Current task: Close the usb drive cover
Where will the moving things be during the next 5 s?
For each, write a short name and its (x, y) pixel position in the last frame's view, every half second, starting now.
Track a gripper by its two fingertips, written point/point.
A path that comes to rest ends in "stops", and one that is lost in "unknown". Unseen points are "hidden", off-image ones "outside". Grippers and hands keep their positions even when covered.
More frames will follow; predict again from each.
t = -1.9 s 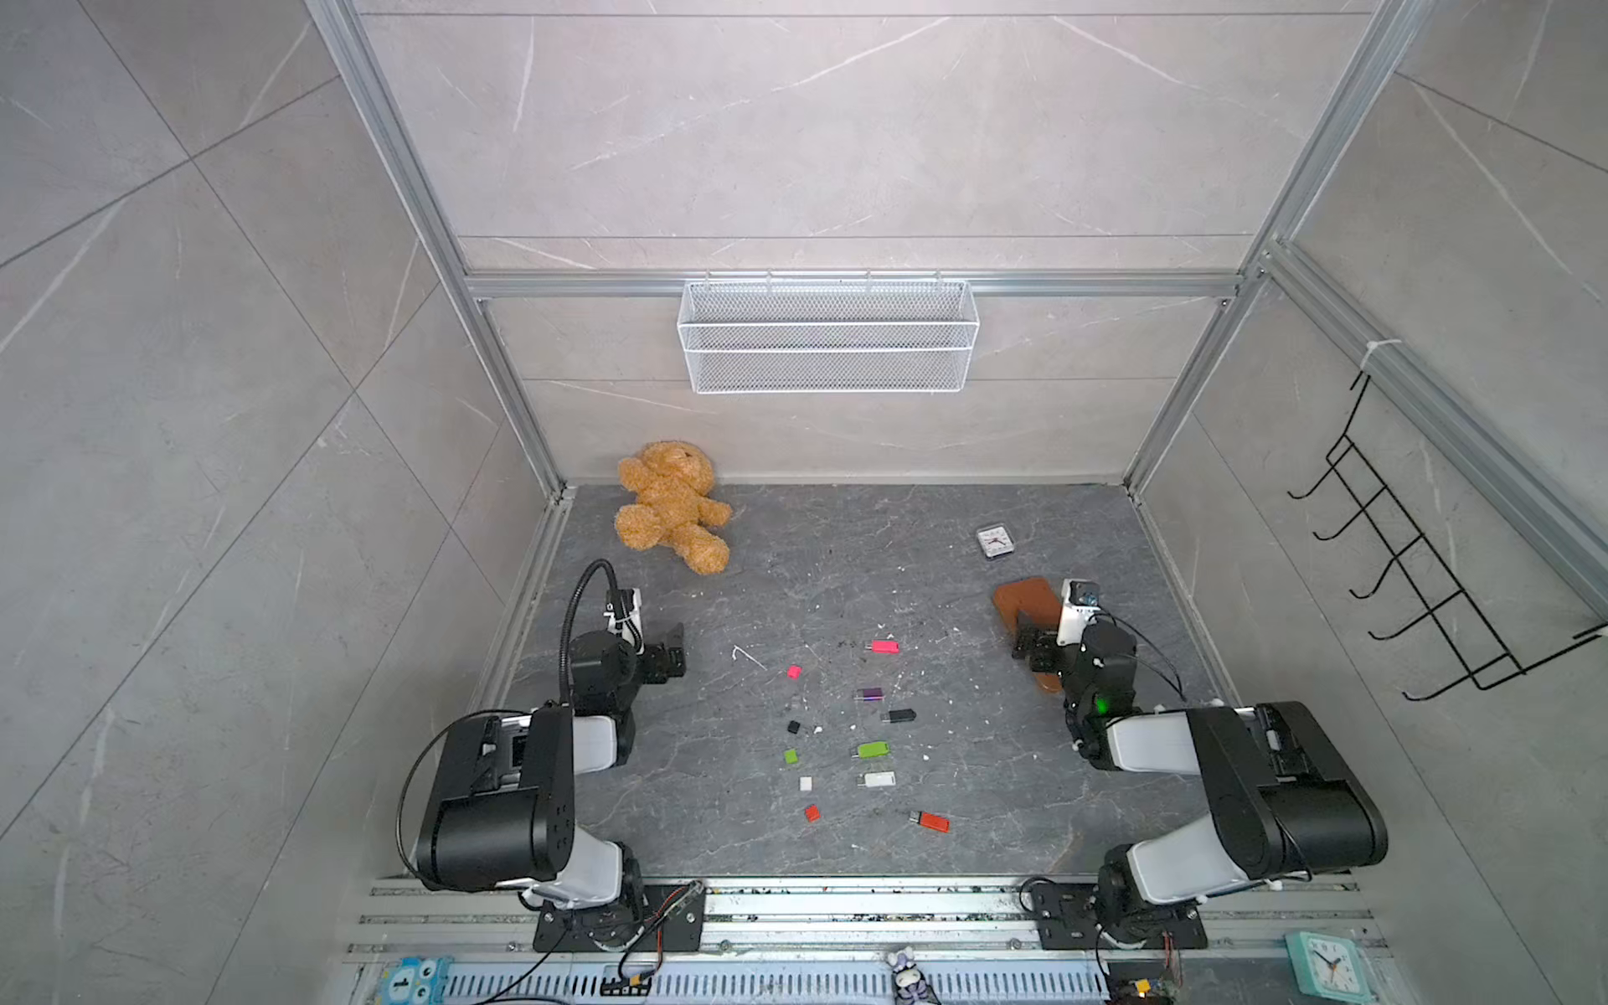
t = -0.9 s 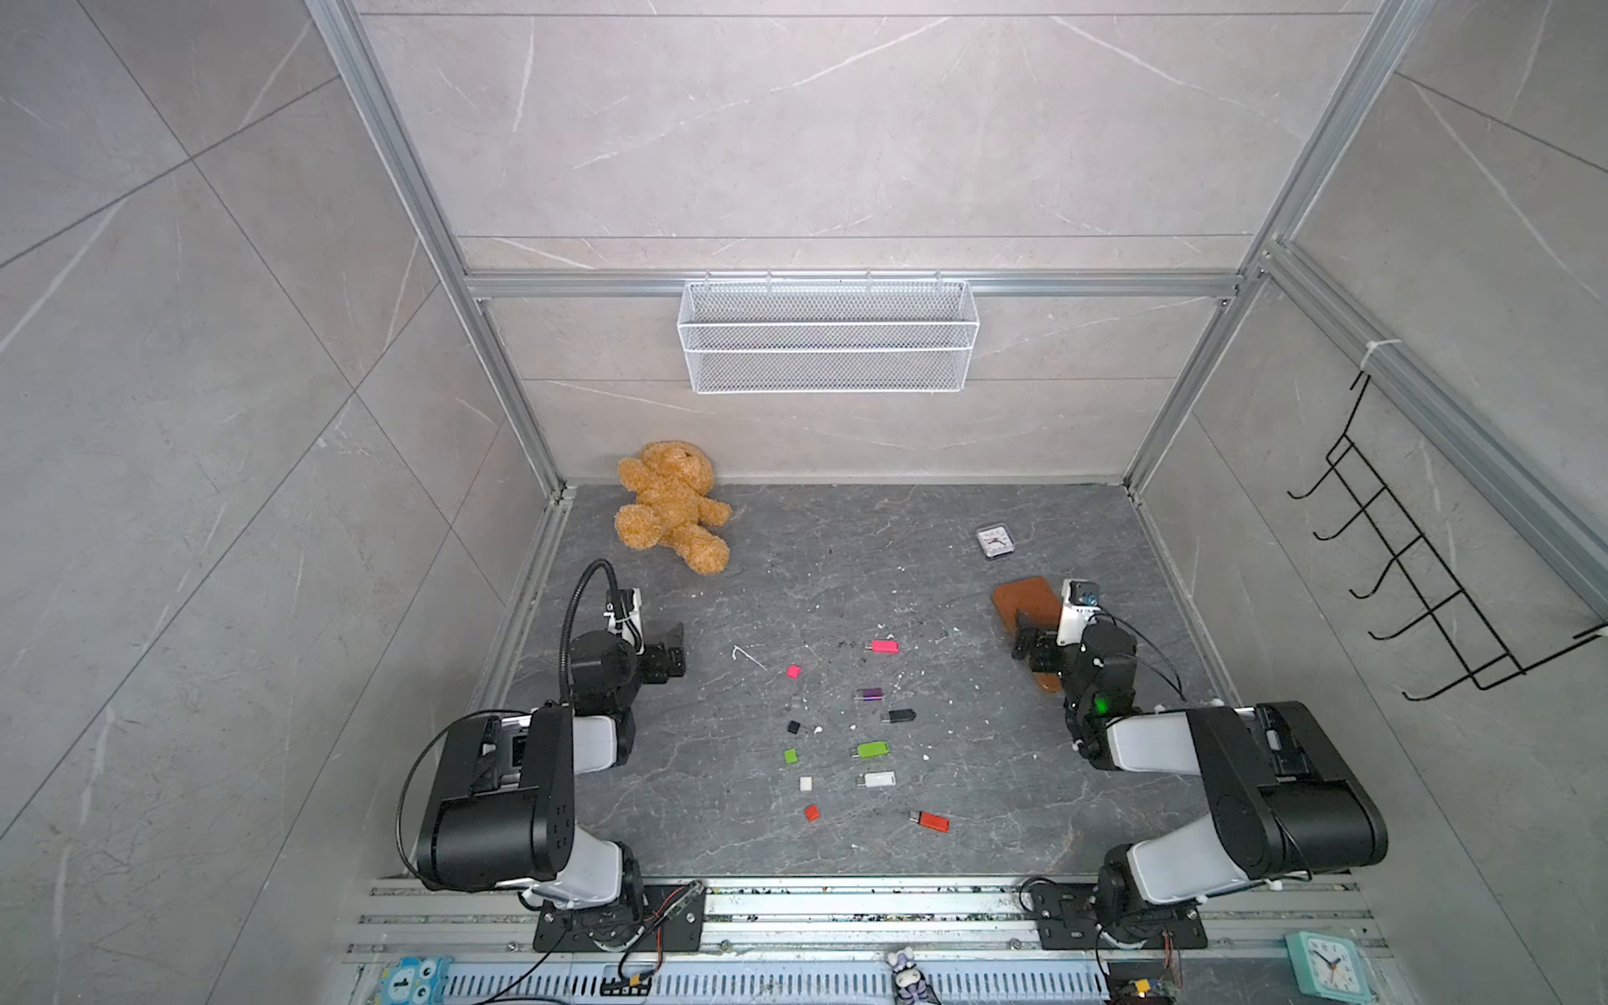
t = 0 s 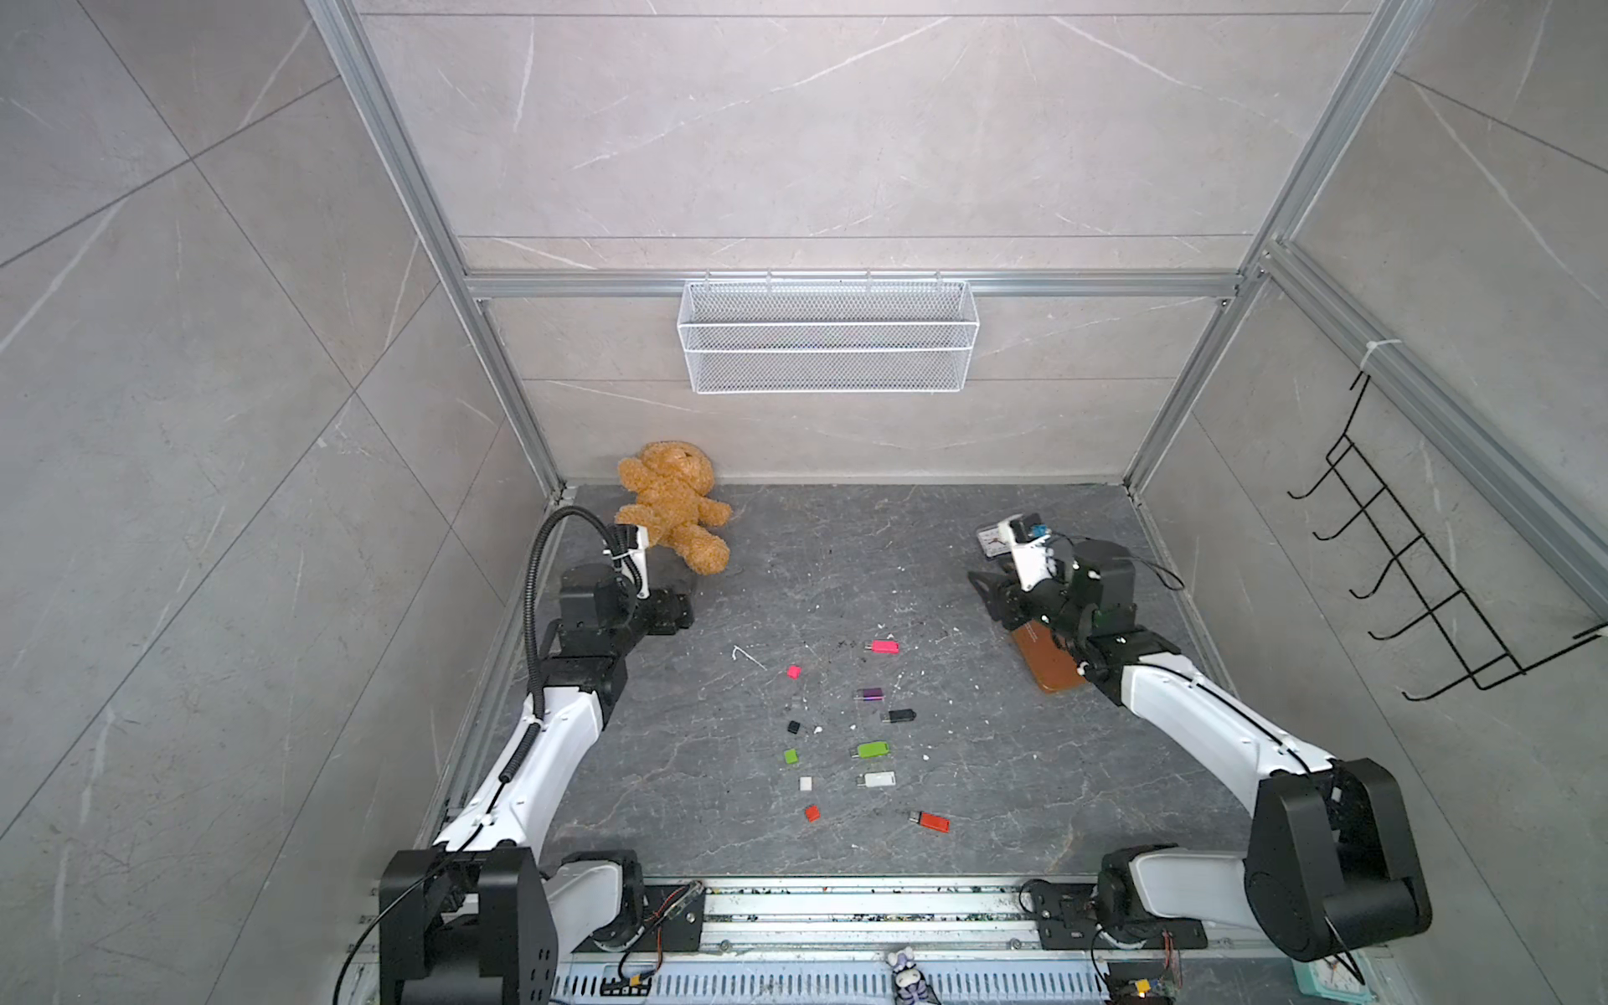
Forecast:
robot's left gripper: (648, 580)/(696, 579) (678, 641)/(722, 628) (658, 640)/(705, 623) stops
robot's right gripper: (969, 576)/(995, 561) (840, 679)/(847, 658) (803, 687)/(812, 670) stops

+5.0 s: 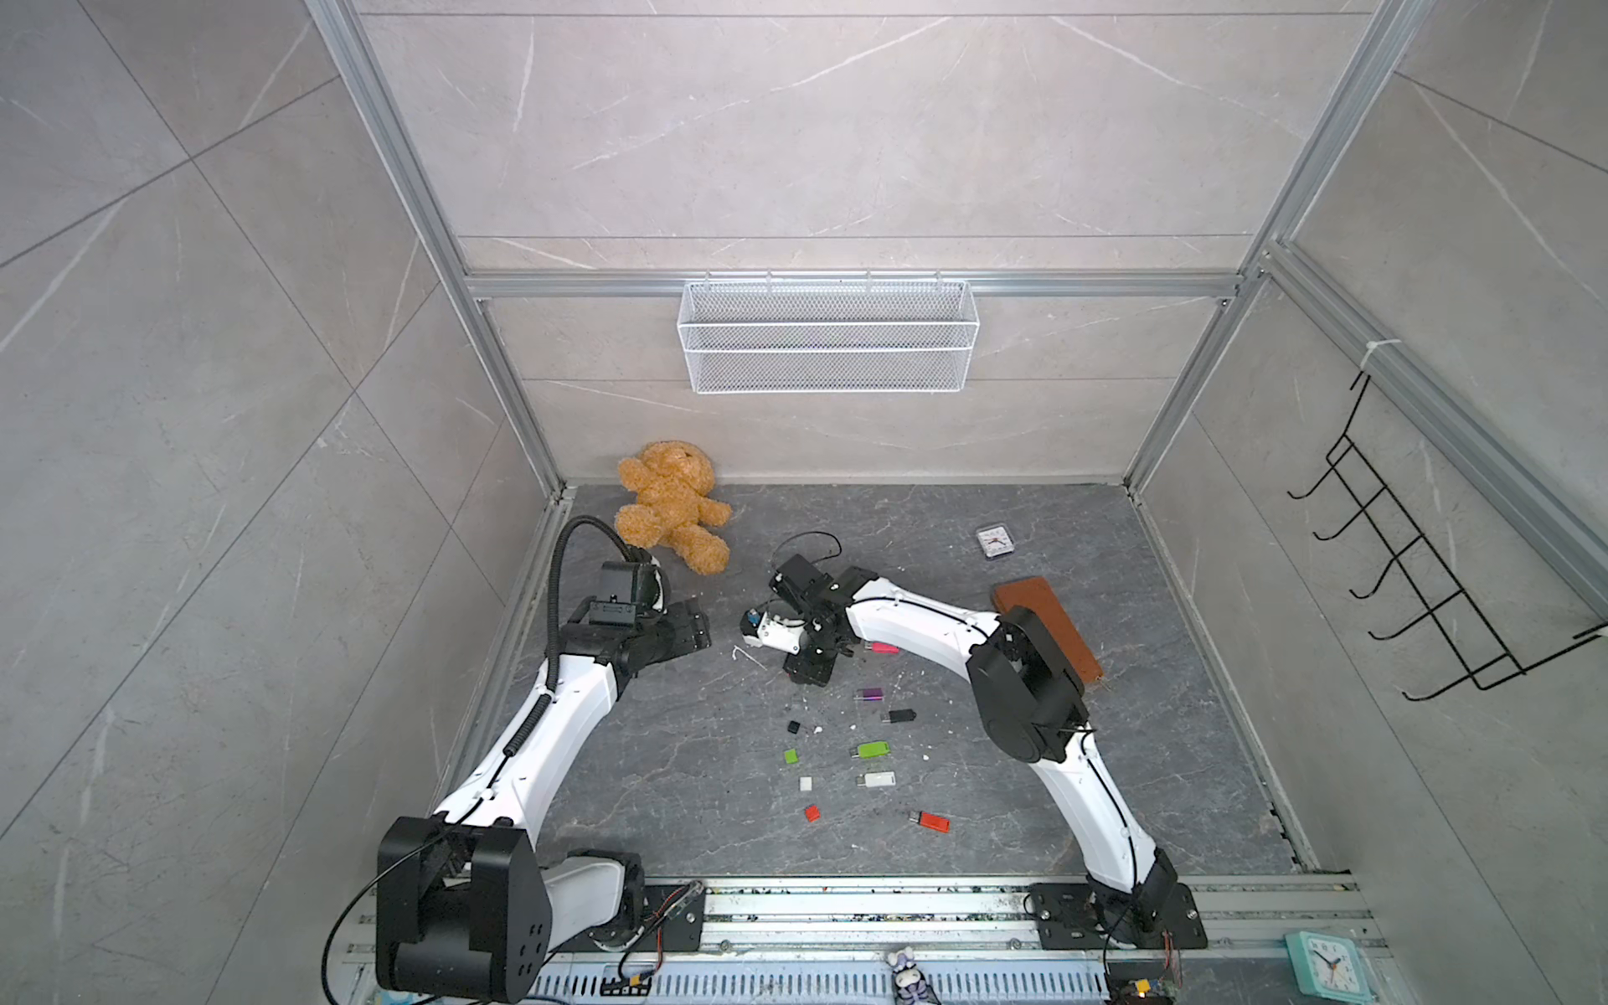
robot's left gripper: (659, 637)/(706, 621) (659, 637)/(706, 621) (664, 642)/(710, 626) (693, 672)/(731, 654) (701, 667)/(736, 649) (716, 678)/(743, 659) (747, 677)/(761, 660) (761, 671)/(771, 656) (769, 669)/(775, 659) stops

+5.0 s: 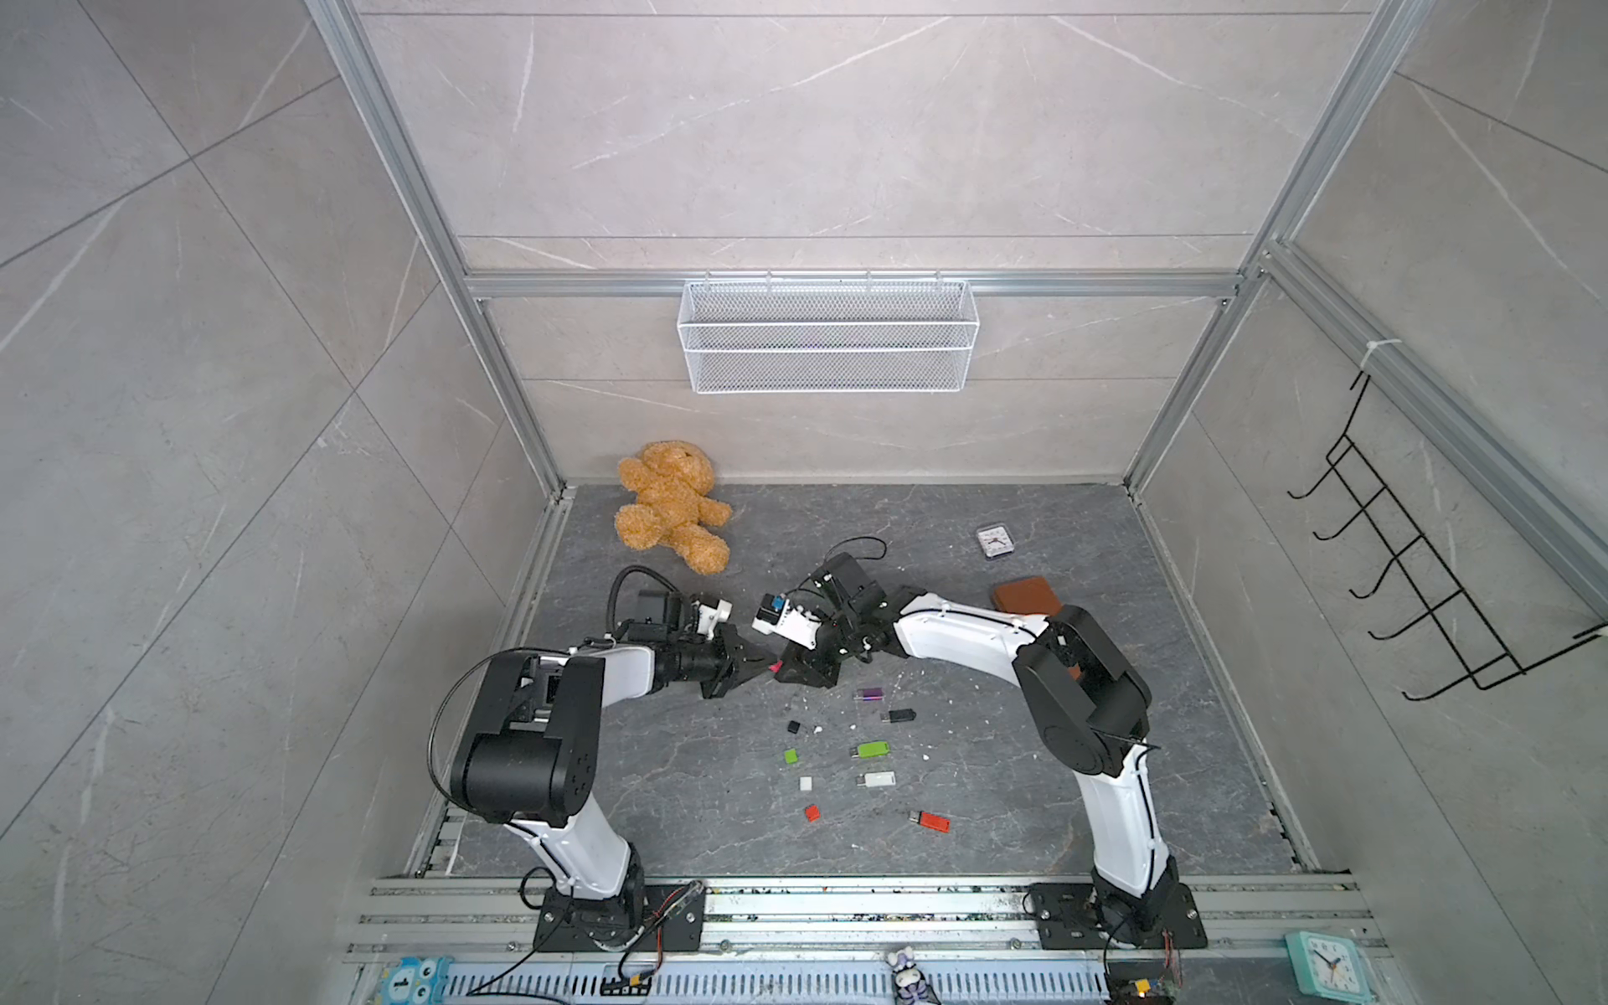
pink USB cap: (774, 668) (781, 663) (790, 645) (793, 637) (791, 632) (790, 631) (789, 633) (791, 632) (796, 629) (804, 634) (807, 636)
pink USB drive: hidden hidden (882, 646) (882, 646) (882, 646) (882, 646) (883, 646) (878, 654) (839, 654) (823, 648) (819, 646)
robot's left gripper: (774, 663)/(775, 660) (781, 658)/(782, 656) (788, 636)/(789, 633) (789, 630)/(790, 628) (789, 623)/(790, 620) (787, 624)/(789, 622) (786, 629)/(788, 626) (786, 625)/(788, 623) (790, 623)/(792, 621) (801, 628)/(803, 626) (803, 630)/(805, 628)
robot's right gripper: (778, 678)/(783, 660) (824, 676)/(831, 652) (874, 638)/(880, 616) (872, 644)/(875, 623) (882, 650)/(885, 629) (887, 651)/(890, 637) (886, 653)/(890, 641) (885, 656)/(888, 648) (840, 661)/(844, 652) (825, 655)/(829, 646) (824, 653)/(828, 644)

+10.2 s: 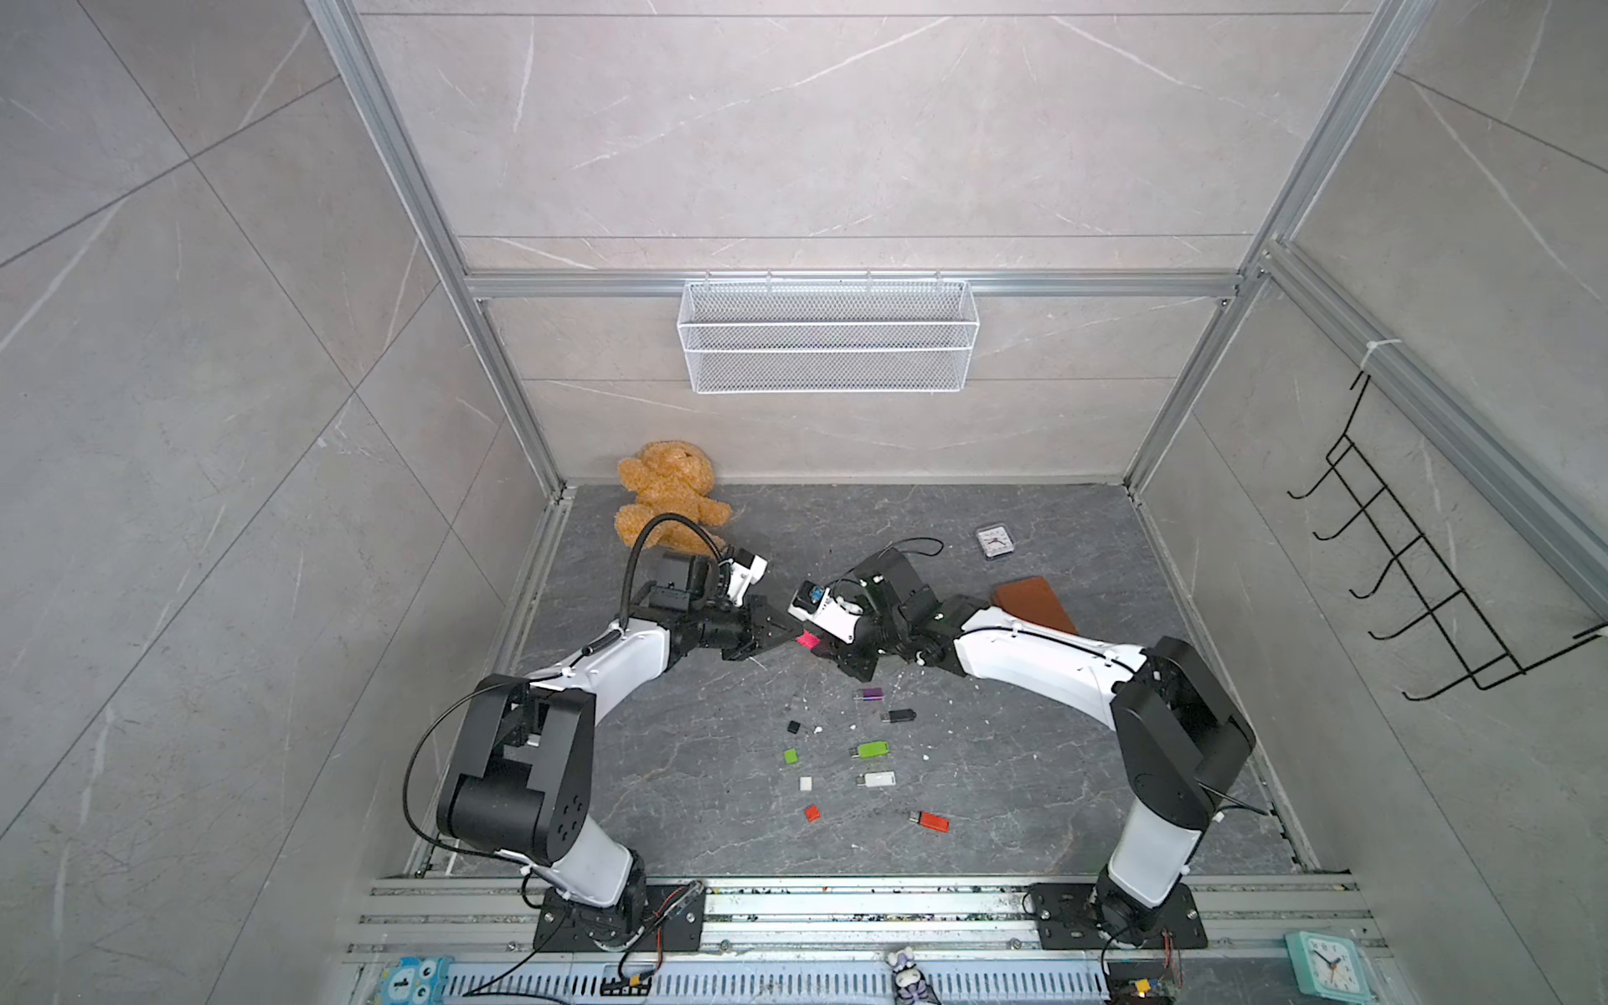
robot's left gripper: (802, 633)/(804, 632) (799, 630)/(801, 628) (786, 638)/(800, 630) (747, 633)/(767, 621) (739, 647)/(759, 636) (735, 655)/(755, 644) (735, 657)/(755, 646) (736, 655)/(755, 644) (736, 662)/(756, 650) (729, 662)/(749, 650) (716, 663)/(736, 650)
robot's right gripper: (813, 650)/(817, 640) (807, 644)/(810, 636) (821, 654)/(822, 644) (835, 645)/(834, 635) (839, 639)/(839, 627) (835, 629)/(837, 611) (814, 673)/(822, 655) (813, 715)/(822, 697) (807, 723)/(816, 705) (799, 719)/(808, 700) (797, 716)/(805, 698)

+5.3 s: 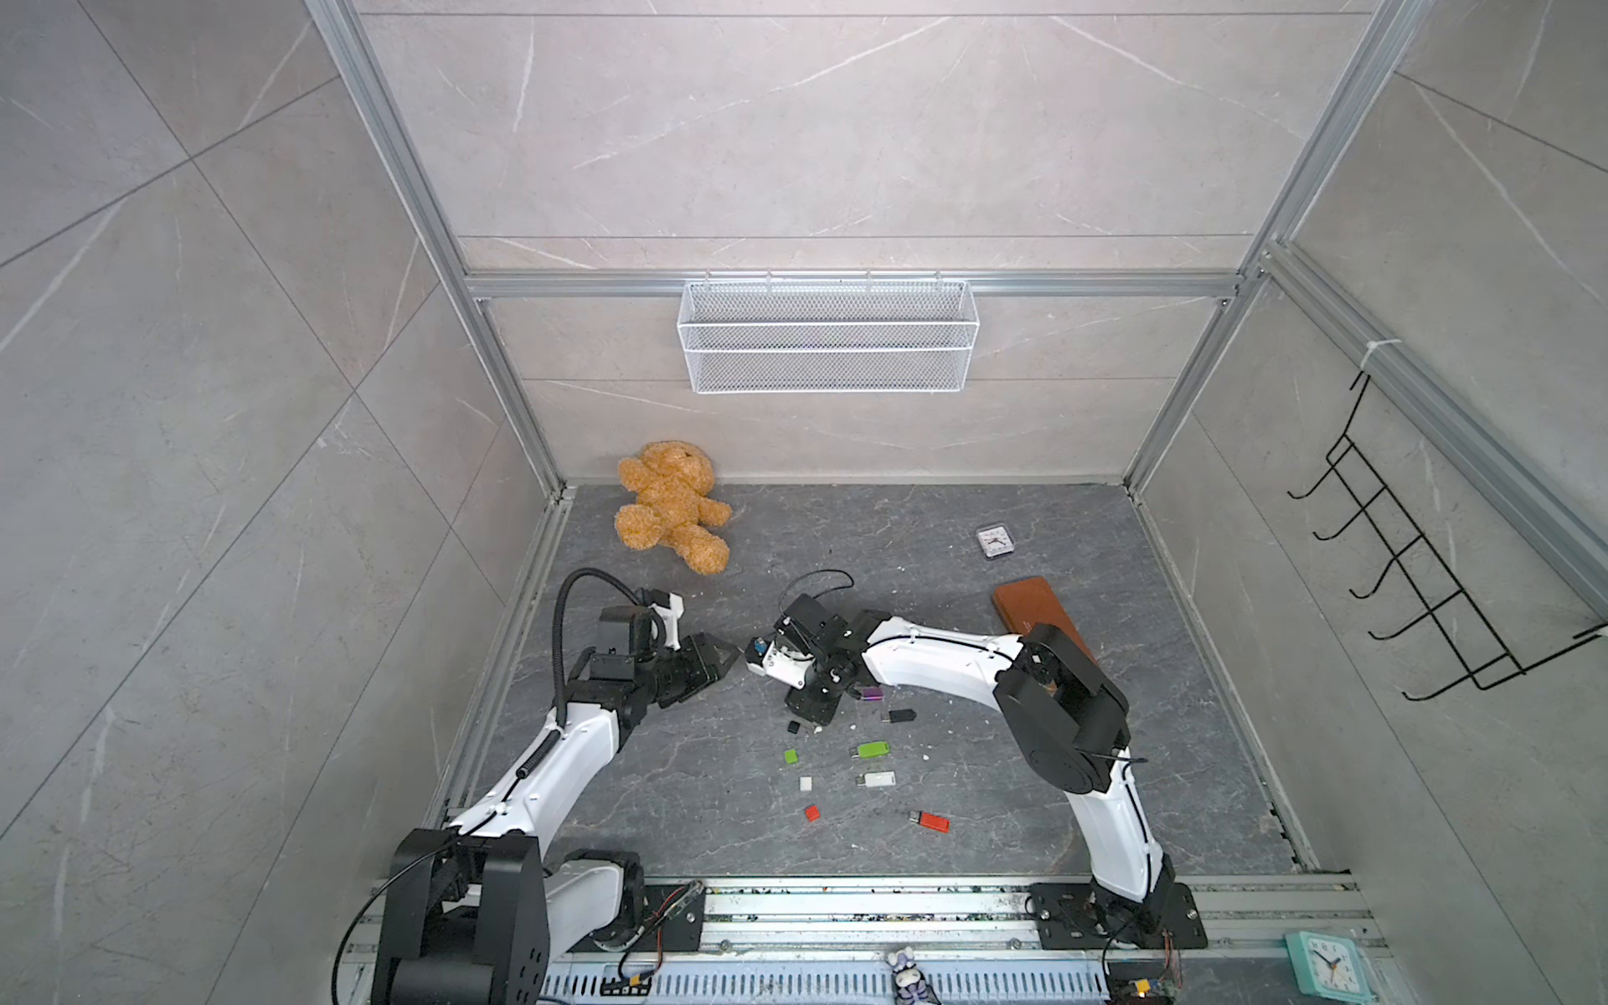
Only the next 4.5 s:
robot's left gripper: (716, 664)/(736, 651) (717, 666)/(737, 653) (717, 667)/(737, 654) (718, 671)/(736, 657) (744, 686)/(756, 671) (746, 690)/(758, 673) (737, 676)/(751, 660) stops

